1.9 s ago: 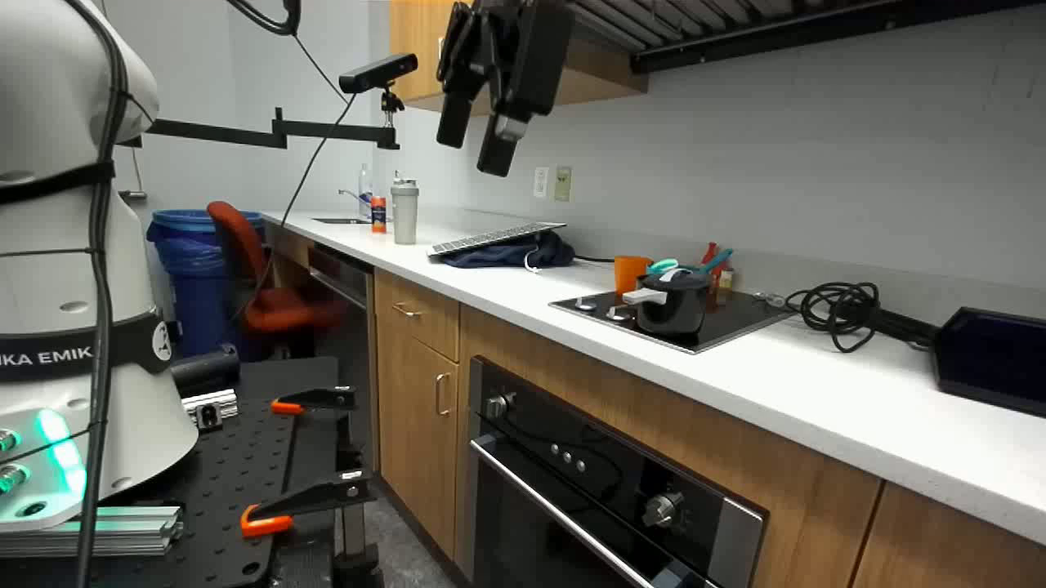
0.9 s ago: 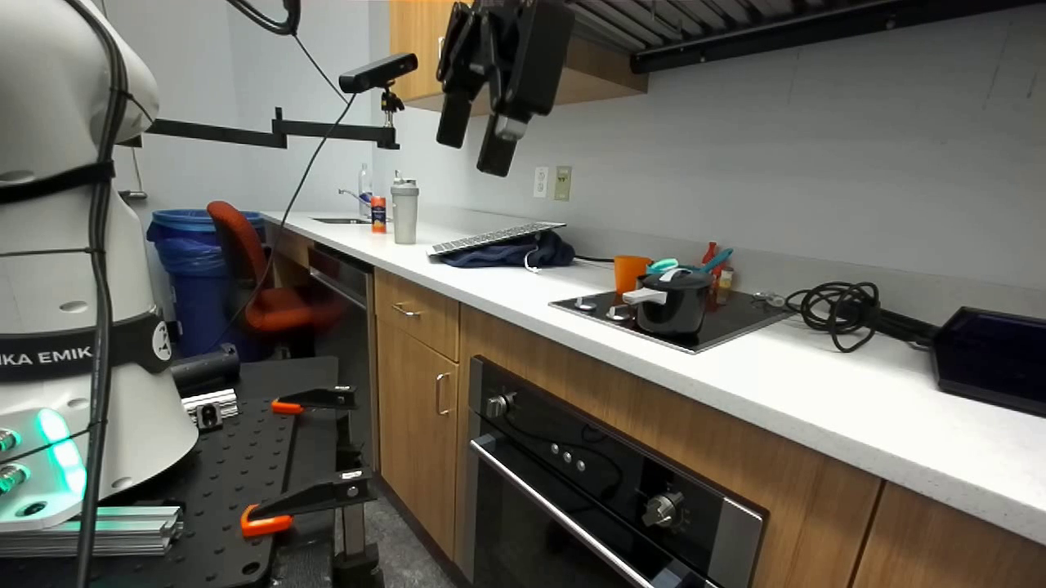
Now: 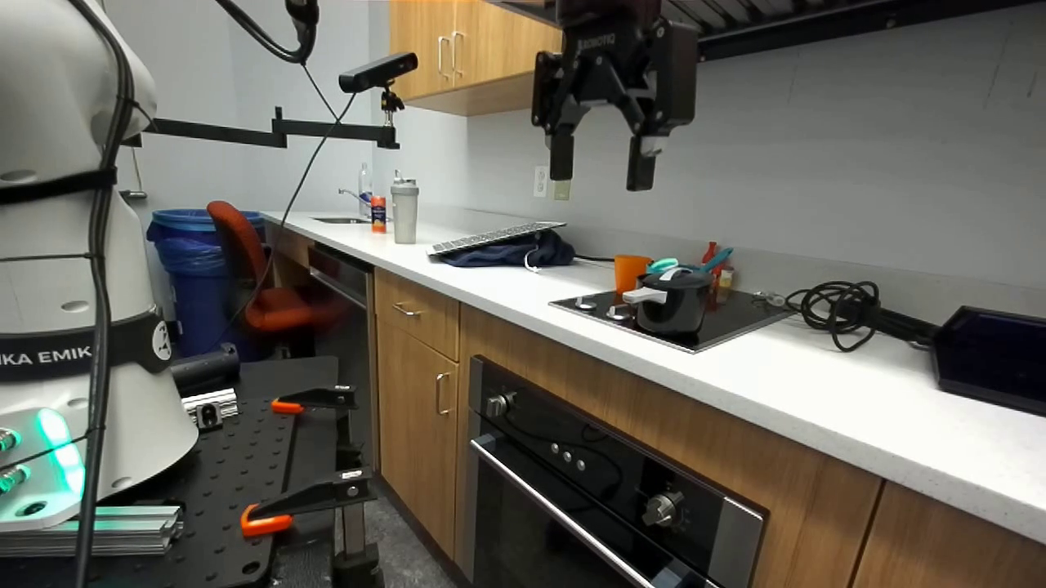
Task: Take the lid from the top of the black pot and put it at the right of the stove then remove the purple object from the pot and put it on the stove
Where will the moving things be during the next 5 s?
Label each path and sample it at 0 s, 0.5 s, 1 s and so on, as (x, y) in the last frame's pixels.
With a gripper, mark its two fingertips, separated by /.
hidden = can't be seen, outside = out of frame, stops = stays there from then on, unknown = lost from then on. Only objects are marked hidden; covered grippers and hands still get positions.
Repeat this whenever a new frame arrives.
gripper: (636, 191)/(564, 182) (676, 216)/(599, 210) (677, 222)/(603, 215) (669, 233)/(596, 224) (644, 260)/(583, 245) (653, 238)/(597, 226) (680, 222)/(622, 214) (679, 228)/(621, 220) (679, 250)/(623, 238) (688, 259)/(634, 248) (688, 256)/(636, 246)

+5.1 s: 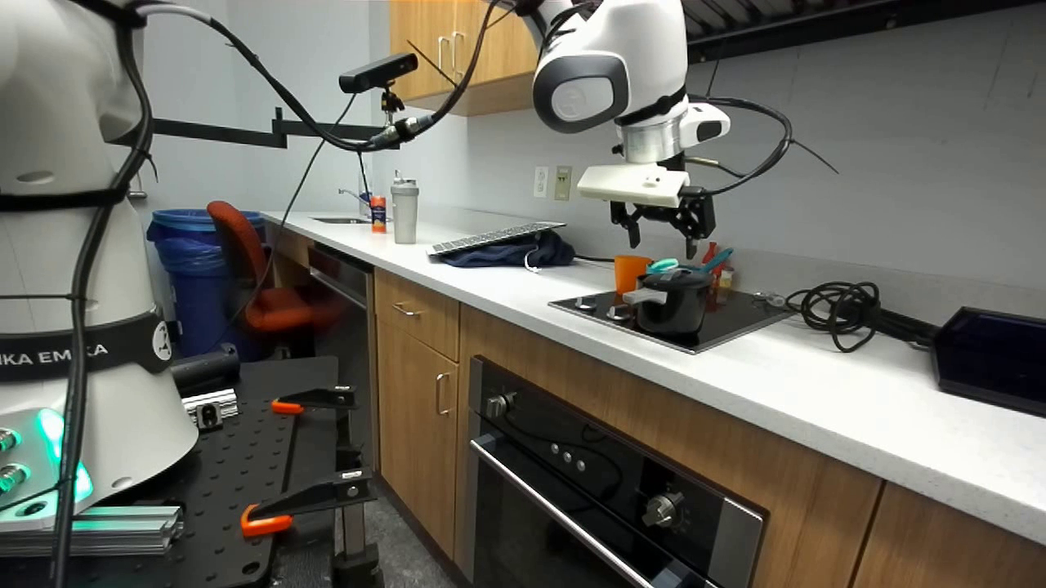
dark round pot lid: (673, 279) (673, 279) (673, 279) (676, 280) (680, 281) (675, 273) (665, 260) (656, 250) (655, 248) (704, 216) (767, 188)
gripper: (689, 255)/(637, 246) (704, 255)/(652, 249) (709, 266)/(657, 259) (704, 277)/(660, 270) (695, 274)/(679, 272) (692, 270)/(684, 268) (682, 246)/(674, 245) (659, 244)/(652, 243) (660, 242)/(652, 241) (707, 208)/(699, 207) (773, 173)/(764, 173)

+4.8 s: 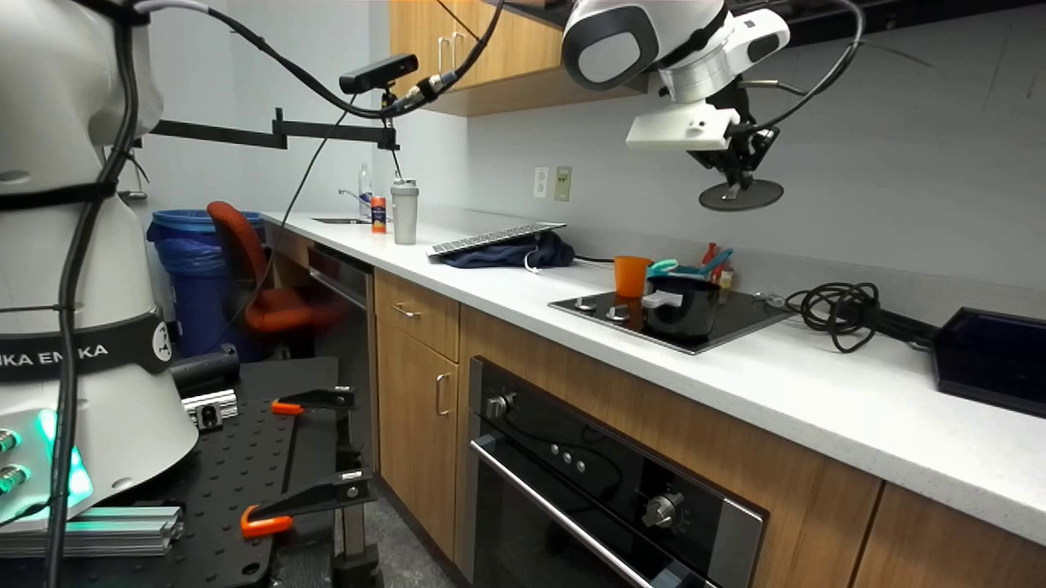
dark round pot lid: (740, 194) (806, 181) (853, 206) (845, 252) (794, 298) (745, 331) (742, 323) (759, 338) (765, 357) stops
gripper: (747, 185)/(738, 184) (814, 169)/(804, 169) (859, 195)/(848, 194) (854, 242)/(844, 239) (826, 282)/(815, 279) (742, 326)/(734, 323) (746, 313)/(737, 311) (768, 303)/(759, 300) (779, 310)/(739, 299) (769, 298)/(713, 284) (754, 274)/(700, 262)

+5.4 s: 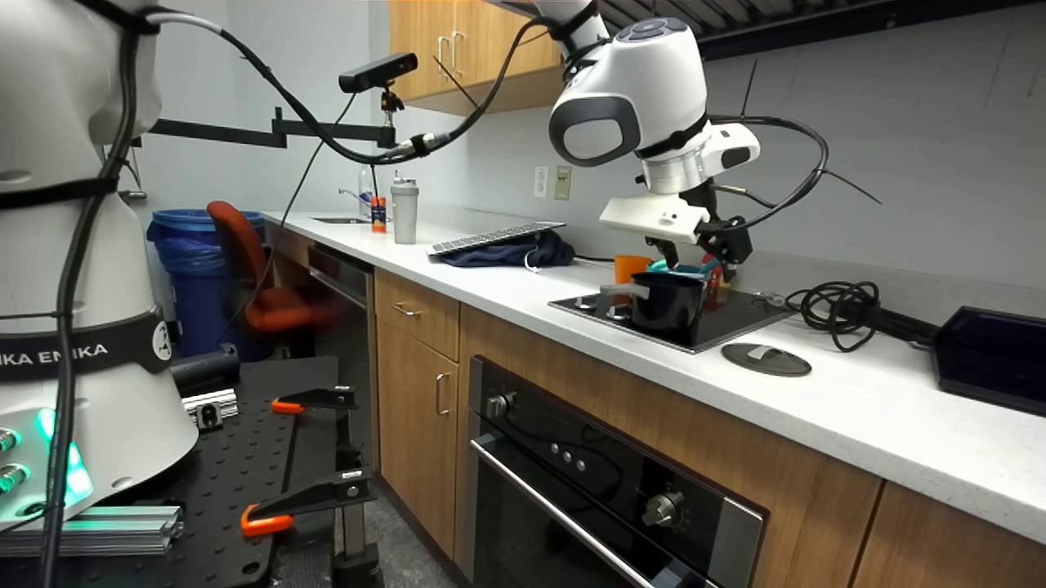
gripper: (727, 278)/(675, 266) (703, 261)/(653, 251) (687, 266)/(639, 256) (678, 276)/(632, 265) (669, 269)/(623, 259) (680, 261)/(634, 252) (691, 273)/(644, 262) (694, 282)/(664, 275) (699, 294)/(672, 288) (711, 300)/(670, 292) (700, 301)/(689, 298)

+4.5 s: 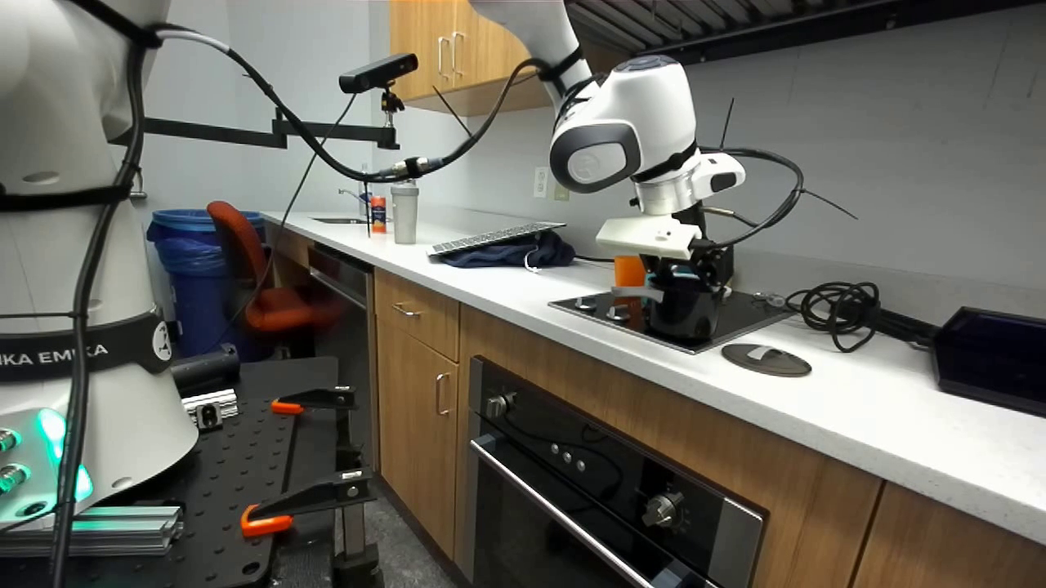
purple plush toy: hidden hidden hidden (685, 268) (676, 260) (657, 263) (640, 275) (626, 282) (612, 289) stops
gripper: (711, 300)/(672, 292) (700, 300)/(690, 298) (696, 294)/(695, 294) (692, 262)/(692, 262) (684, 236)/(683, 236) (656, 240)/(656, 240) (628, 263)/(628, 263) (619, 266)/(618, 266) (626, 268)/(605, 265) (645, 258)/(599, 253) (672, 236)/(624, 232)

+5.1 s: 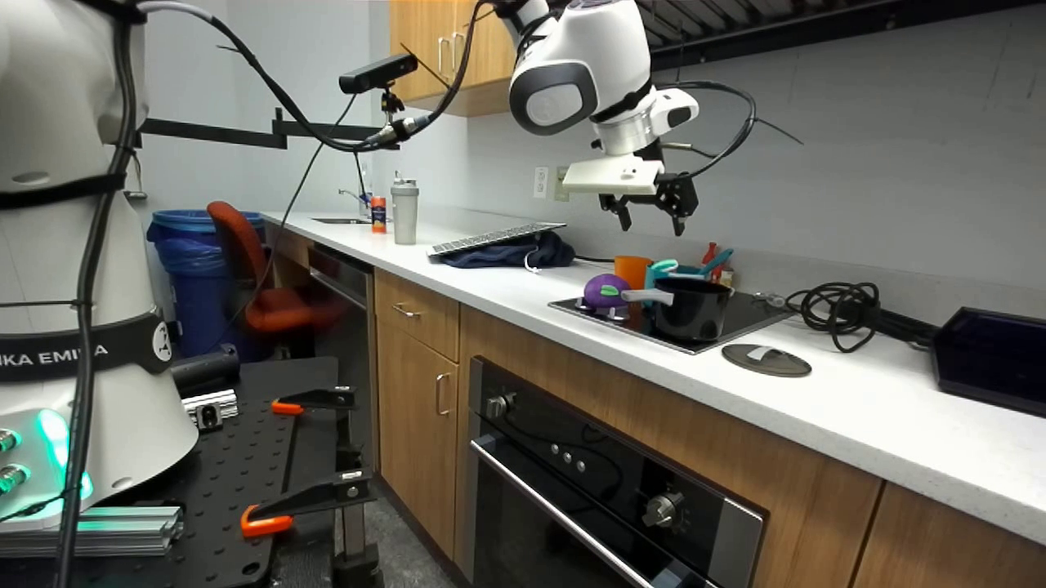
gripper: (678, 231)/(629, 227) (738, 200)/(683, 197) (803, 203)/(741, 196) (826, 251)/(763, 238) (840, 266)/(775, 251) (851, 286)/(782, 270) (831, 299)/(764, 280) stops

